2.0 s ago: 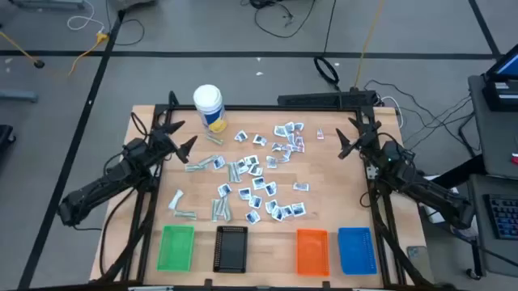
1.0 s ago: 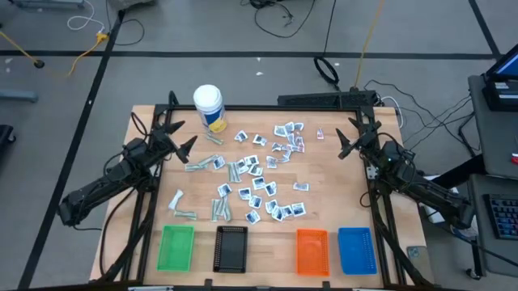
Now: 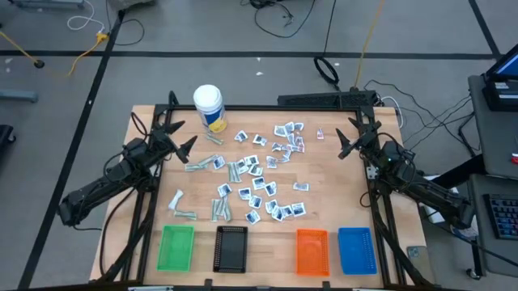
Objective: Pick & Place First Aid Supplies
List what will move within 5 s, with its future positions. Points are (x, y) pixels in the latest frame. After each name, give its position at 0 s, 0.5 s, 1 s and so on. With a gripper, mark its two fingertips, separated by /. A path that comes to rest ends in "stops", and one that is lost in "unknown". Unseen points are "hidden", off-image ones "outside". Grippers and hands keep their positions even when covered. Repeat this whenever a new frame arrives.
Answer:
robot's right gripper: (337, 129)/(348, 119) (337, 129)/(348, 119) (337, 128)/(347, 120) (336, 129)/(345, 122) (337, 133)/(349, 127) (331, 141)/(344, 140) (321, 149)/(336, 149) (298, 169)/(312, 167) (294, 182)/(308, 179) (293, 195)/(306, 191) (295, 203)/(308, 197)

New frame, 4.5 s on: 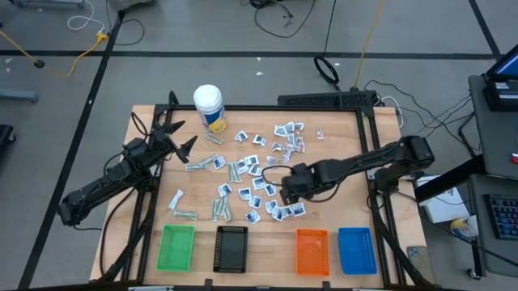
robot's right gripper: (293, 195)/(306, 191) (295, 203)/(308, 197) (295, 204)/(304, 199) (299, 202)/(300, 202) (300, 201)/(300, 201) (303, 193)/(303, 193) (315, 204)/(315, 204) (335, 231)/(335, 231) (355, 244)/(355, 244) (357, 244)/(357, 244) (359, 247)/(367, 244)

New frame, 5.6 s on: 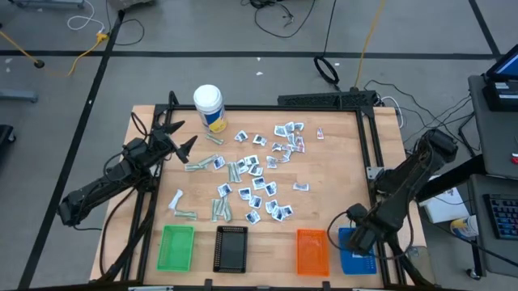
robot's right gripper: (360, 239)/(370, 234) (341, 223)/(349, 217) (310, 211)/(316, 204) (287, 210)/(291, 202) (287, 210)/(290, 202) (286, 212)/(288, 203) (286, 213)/(288, 205) (288, 210)/(288, 209) (291, 204)/(291, 204) (310, 210)/(310, 210) (329, 233)/(329, 233)

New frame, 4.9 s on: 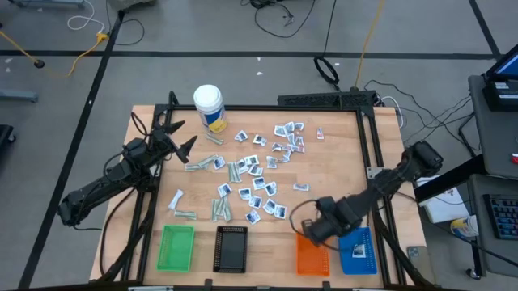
robot's right gripper: (325, 229)/(326, 229) (350, 241)/(350, 241) (355, 245)/(355, 245) (356, 243)/(365, 240) (355, 236)/(361, 227) (324, 215)/(327, 206) (297, 205)/(299, 196) (283, 210)/(285, 200) (282, 215)/(283, 206) (284, 214)/(286, 207) (284, 210)/(284, 210)

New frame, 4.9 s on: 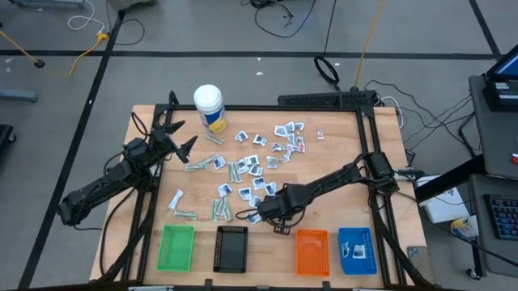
robot's right gripper: (283, 211)/(283, 211) (288, 204)/(288, 204) (312, 220)/(312, 220) (345, 240)/(345, 240) (355, 244)/(355, 244) (355, 247)/(360, 245) (349, 246)/(356, 238) (337, 230)/(341, 220) (308, 203)/(311, 193) (281, 185)/(284, 176) (274, 190)/(277, 181)

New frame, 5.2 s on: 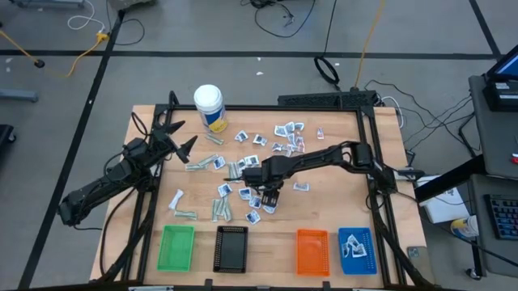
robot's right gripper: (273, 189)/(276, 181) (273, 189)/(274, 184) (275, 187)/(275, 187) (281, 182)/(281, 182) (292, 191)/(292, 191) (315, 213)/(315, 213) (349, 232)/(349, 232) (362, 244)/(362, 244) (361, 249)/(361, 249) (359, 250)/(364, 246) (359, 244)/(368, 236)

